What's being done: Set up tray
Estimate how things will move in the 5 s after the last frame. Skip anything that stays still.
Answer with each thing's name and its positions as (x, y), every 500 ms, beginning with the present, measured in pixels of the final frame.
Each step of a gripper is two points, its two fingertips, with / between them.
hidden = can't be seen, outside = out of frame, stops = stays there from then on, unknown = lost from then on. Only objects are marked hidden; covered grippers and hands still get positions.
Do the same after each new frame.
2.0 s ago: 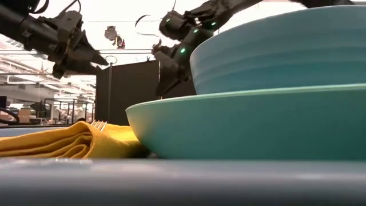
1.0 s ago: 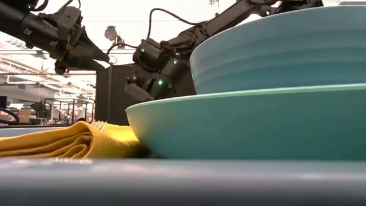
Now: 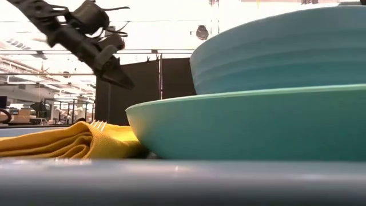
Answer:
knife with yellow handle: hidden hidden hidden hidden hidden hidden (94, 72) (75, 84) (61, 107) (66, 100) (49, 127)
robot's left gripper: (132, 87)/(134, 85) (141, 106)/(137, 107) (137, 125)/(133, 128) (137, 132)/(133, 134) (135, 135)/(134, 135) (136, 115)/(135, 116) (101, 76)/(97, 76) (85, 100)/(79, 102) (97, 106)/(91, 107) (108, 109)/(102, 111) (105, 131)/(98, 133)
robot's right gripper: outside (175, 3)/(175, 6) outside/(187, 2) (195, 4)/(196, 8) (195, 4)/(195, 8) (195, 5)/(196, 9) (194, 4)/(195, 8) (193, 2)/(194, 7) stops

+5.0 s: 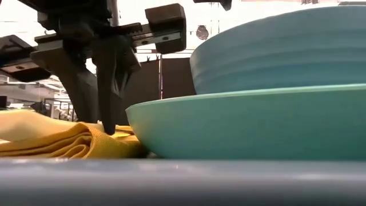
knife with yellow handle: (49, 127) (85, 127) (77, 142) stops
green plate: (263, 124) (263, 124) (271, 125) (275, 126) stops
blue ribbed bowl: (292, 62) (292, 62) (298, 64) (301, 65) stops
robot's left gripper: (105, 131)/(98, 133) (125, 131)/(118, 133) (139, 128)/(105, 135) (120, 89)/(90, 92) (44, 74)/(34, 65) outside outside outside outside outside (106, 85)/(106, 85)
robot's right gripper: (192, 0)/(194, 6) (193, 1)/(194, 6) (193, 1)/(194, 6) (193, 2)/(194, 7) (195, 10)/(196, 13) (210, 3)/(210, 6) (215, 9)/(215, 12) (215, 7)/(215, 10) (215, 6)/(215, 9) (215, 6)/(214, 9) (214, 2)/(214, 6)

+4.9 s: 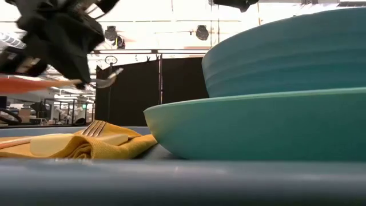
spoon with orange handle: (50, 84) (90, 118) (73, 126) (63, 132) (69, 135) (78, 136) stops
robot's left gripper: (85, 84)/(86, 83) (127, 113)/(127, 113) (107, 119)/(108, 119) (92, 129)/(93, 128) (98, 127)/(104, 123) (151, 35)/(153, 29) outside (76, 56)/(76, 54) (72, 37)/(70, 34) (85, 47)/(83, 45) (90, 53)/(88, 51)
robot's right gripper: (214, 2)/(214, 5) (214, 2)/(214, 5) (214, 2)/(214, 5) (214, 2)/(214, 5) (214, 2)/(214, 5) outside outside outside/(297, 1) (307, 4)/(301, 11) (302, 17)/(297, 23) (283, 47)/(279, 51)

